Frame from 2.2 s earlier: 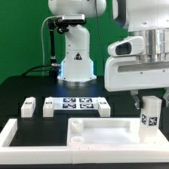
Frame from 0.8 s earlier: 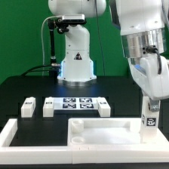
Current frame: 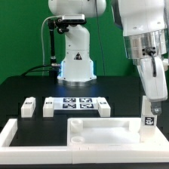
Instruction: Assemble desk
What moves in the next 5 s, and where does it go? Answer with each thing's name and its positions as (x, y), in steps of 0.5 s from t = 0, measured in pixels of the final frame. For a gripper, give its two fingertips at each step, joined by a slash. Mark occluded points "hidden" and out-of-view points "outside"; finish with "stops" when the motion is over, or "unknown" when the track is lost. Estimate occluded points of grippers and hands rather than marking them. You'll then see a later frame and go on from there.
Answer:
white square tabletop: (110, 135) (110, 135) (110, 135) (110, 135) (108, 133) (106, 132) stops
white table leg: (149, 119) (149, 119) (149, 119) (149, 119) (145, 120) (142, 119) stops
gripper: (154, 103)/(158, 112) (149, 104)/(164, 112) (142, 105)/(167, 110) (139, 108)/outside (139, 108)/(154, 110) (136, 108)/(151, 110) (133, 100)/(160, 102) (133, 70)/(164, 68) (133, 71)/(164, 69) (122, 74)/(151, 71) (122, 79)/(149, 76)

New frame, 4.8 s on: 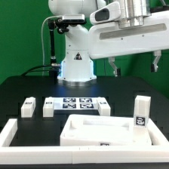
white table leg: (104, 107) (104, 107) (104, 107) (104, 107) (104, 107) (104, 107) (104, 107) (103, 107) (100, 100) (92, 85) (85, 77)
gripper: (122, 75)/(151, 71) (112, 96)/(135, 93) (110, 97)/(133, 94) (99, 101)/(121, 99) (97, 103)/(118, 101) (97, 107)/(118, 105) (95, 110)/(115, 109) (100, 110)/(109, 110) (100, 110)/(109, 110) (91, 87)/(101, 86) (82, 82)/(93, 81)

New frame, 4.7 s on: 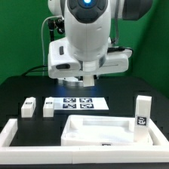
white table leg: (88, 78) (83, 76) (80, 77) (77, 82) (67, 88) (62, 95) (66, 103) (71, 108) (72, 113) stops
gripper: (82, 79)/(92, 78) (81, 79)/(92, 77) (73, 69)/(85, 67) (68, 64)/(81, 62) (57, 62)/(71, 62) (55, 70)/(68, 71) (62, 80)/(75, 80) (65, 87)/(78, 87) (66, 92)/(79, 93) (66, 95)/(79, 96) (58, 95)/(86, 97)

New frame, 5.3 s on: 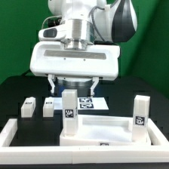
white square tabletop: (106, 132) (106, 132) (106, 132) (108, 132) (111, 133) stops
white table leg: (141, 119) (141, 119) (141, 119) (145, 118) (148, 117) stops
white table leg: (70, 113) (70, 113) (71, 113) (75, 114) (78, 115) (78, 115) (78, 116) stops
gripper: (58, 95)/(86, 97) (57, 96)/(85, 96) (65, 98)/(92, 96) (67, 102)/(89, 100) (72, 101)/(83, 101) (76, 102)/(82, 104) (81, 103)/(83, 106) (74, 103)/(93, 106) (64, 104)/(92, 103) (69, 104)/(88, 104) (71, 103)/(80, 105)

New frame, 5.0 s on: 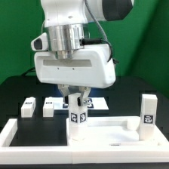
gripper: (71, 103)/(80, 105) (74, 104)/(76, 107) (74, 102)/(86, 107) (71, 104)/(95, 106) (65, 107)/(94, 106) (72, 106)/(84, 107) (76, 105)/(81, 109) (82, 106)/(81, 110) (77, 106)/(86, 112) (72, 106)/(93, 110) (63, 109)/(91, 109)

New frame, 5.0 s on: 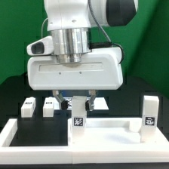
gripper: (63, 109)/(91, 109) (69, 108)/(80, 110) (74, 107)/(74, 111) (76, 106)/(72, 111) (81, 100)/(73, 109) (79, 88)/(70, 94) (79, 88)/(71, 95) (77, 89)/(72, 96) (83, 89)/(80, 96) (100, 94)/(100, 102) (110, 95)/(111, 103)

